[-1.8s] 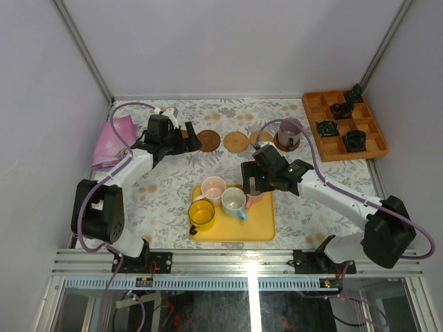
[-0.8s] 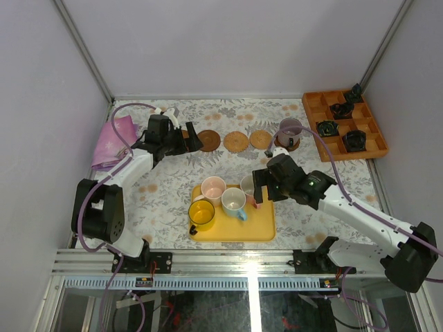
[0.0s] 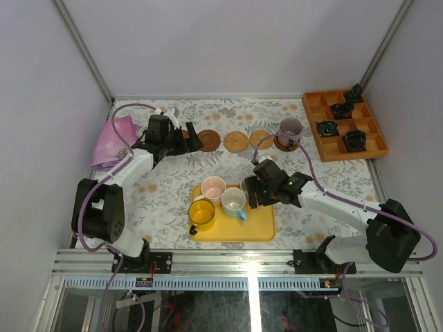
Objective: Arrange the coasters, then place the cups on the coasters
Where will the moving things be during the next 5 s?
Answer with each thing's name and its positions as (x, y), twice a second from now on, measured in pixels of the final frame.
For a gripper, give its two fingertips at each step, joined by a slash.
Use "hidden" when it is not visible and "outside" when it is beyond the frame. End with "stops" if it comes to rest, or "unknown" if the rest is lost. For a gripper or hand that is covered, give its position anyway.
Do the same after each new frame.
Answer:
pink mug with white interior: (253, 190) (251, 186) (254, 174) (261, 140) hidden hidden hidden hidden hidden hidden hidden
robot's right gripper: (249, 204)/(265, 199) (254, 203)/(255, 202) (260, 198)/(262, 197) (261, 158)/(264, 157) (264, 145)/(266, 145) (264, 141)/(266, 141) (262, 143)/(264, 143) (260, 144)/(263, 144) stops

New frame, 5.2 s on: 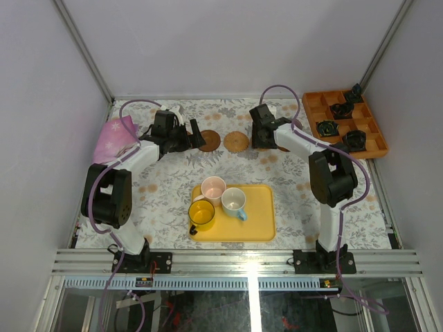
robot's left gripper: (187, 146)/(206, 142) (187, 146)/(206, 142) (187, 145)/(206, 141) (185, 147)/(204, 144) (184, 153)/(203, 151) (183, 159)/(202, 157) (183, 161)/(201, 158) (183, 161)/(202, 159) (183, 158)/(202, 155) stops
robot's right gripper: (257, 146)/(268, 147) (252, 144)/(274, 145) (245, 144)/(269, 143) (241, 194)/(263, 185) (237, 224)/(256, 210) (235, 223)/(252, 210) (240, 216)/(243, 214) (249, 211)/(252, 209) (244, 160)/(247, 160) (236, 147)/(239, 146) (237, 146)/(239, 146)

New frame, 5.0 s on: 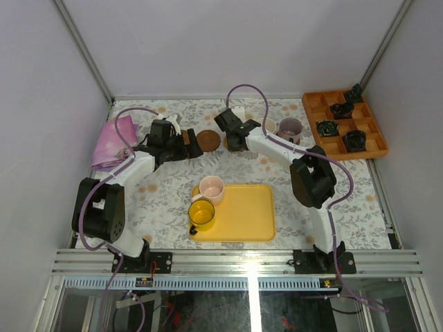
robot's left gripper: (184, 155)/(203, 152) (185, 156)/(203, 153) (185, 156)/(203, 153) (185, 156)/(203, 153) (185, 156)/(203, 153) (185, 156)/(203, 153) (184, 155)/(203, 152) (187, 165)/(206, 166) (191, 188)/(212, 193) (187, 191)/(210, 195) (178, 190)/(201, 189)
robot's right gripper: (236, 147)/(239, 146) (234, 147)/(237, 147) (236, 146)/(238, 146) (236, 146)/(239, 146) (235, 146)/(238, 146) (230, 145)/(241, 145) (229, 147)/(247, 147) (231, 133)/(256, 132) (238, 138)/(262, 136) stops

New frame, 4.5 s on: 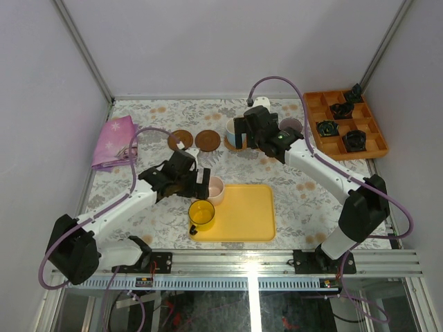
pale pink mug: (211, 190) (211, 190) (211, 190) (211, 190) (213, 190) (215, 190) (214, 189) (211, 178) (207, 161) (209, 135) (209, 128)
yellow mug with black handle: (201, 216) (201, 216) (201, 216) (202, 219) (204, 225) stops
robot's left gripper: (187, 191)/(209, 194) (177, 191)/(201, 190) (175, 198)/(198, 196) (178, 204)/(201, 202) (184, 205)/(204, 206) (193, 201)/(207, 206) (202, 205)/(204, 206) (203, 202)/(205, 202) (199, 180)/(201, 181) (201, 156)/(203, 156) (203, 150)/(205, 150)
robot's right gripper: (240, 139)/(264, 136) (237, 141)/(262, 137) (236, 142)/(260, 139) (235, 145)/(258, 141) (234, 145)/(258, 141) (233, 145)/(257, 142) (233, 146)/(256, 143) (232, 148)/(256, 145) (239, 152)/(260, 149) (254, 152)/(272, 151) (256, 151)/(275, 149)

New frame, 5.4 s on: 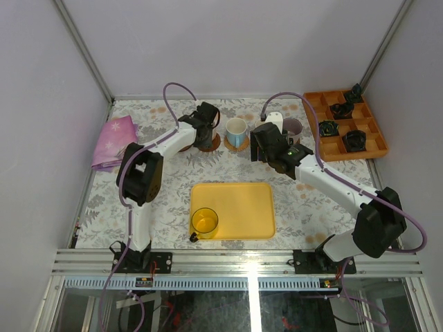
robot's left gripper: (202, 146)/(204, 146) (202, 150)/(203, 150) (202, 151)/(204, 151) (200, 147)/(211, 148) (194, 147)/(213, 148) (182, 182)/(206, 183) (193, 222)/(217, 224) (188, 234)/(213, 237) (182, 235)/(203, 237) (195, 234)/(207, 238) (203, 234)/(205, 235)
robot's right gripper: (256, 151)/(274, 150) (255, 152)/(274, 151) (254, 152)/(273, 151) (254, 152)/(273, 151) (254, 152)/(273, 151) (255, 152)/(273, 151) (253, 154)/(273, 152) (253, 155)/(273, 153) (251, 156)/(271, 154) (252, 160)/(272, 158) (253, 161)/(273, 159)

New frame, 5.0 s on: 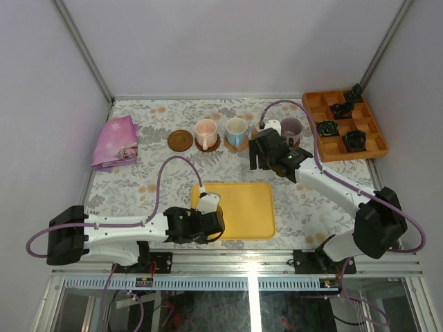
yellow mug with black handle: (209, 217) (204, 188) (173, 151) (175, 134) (176, 130) (176, 132) (176, 135) stops
robot's left gripper: (203, 234)/(205, 235) (200, 206)/(202, 207) (171, 169)/(173, 169) (173, 145)/(175, 145) (174, 140)/(176, 140) (175, 143)/(176, 143) (174, 147)/(175, 147) (173, 147)/(175, 147) (165, 147)/(180, 146) (156, 135)/(178, 132) (120, 136)/(142, 125)
robot's right gripper: (253, 161)/(273, 159) (257, 162)/(275, 160) (258, 156)/(277, 154) (259, 141)/(279, 141) (257, 138)/(275, 138) (256, 138)/(274, 138) (254, 140)/(272, 140) (253, 140)/(271, 140) (253, 142)/(270, 142) (260, 134)/(279, 135) (327, 118)/(350, 131)

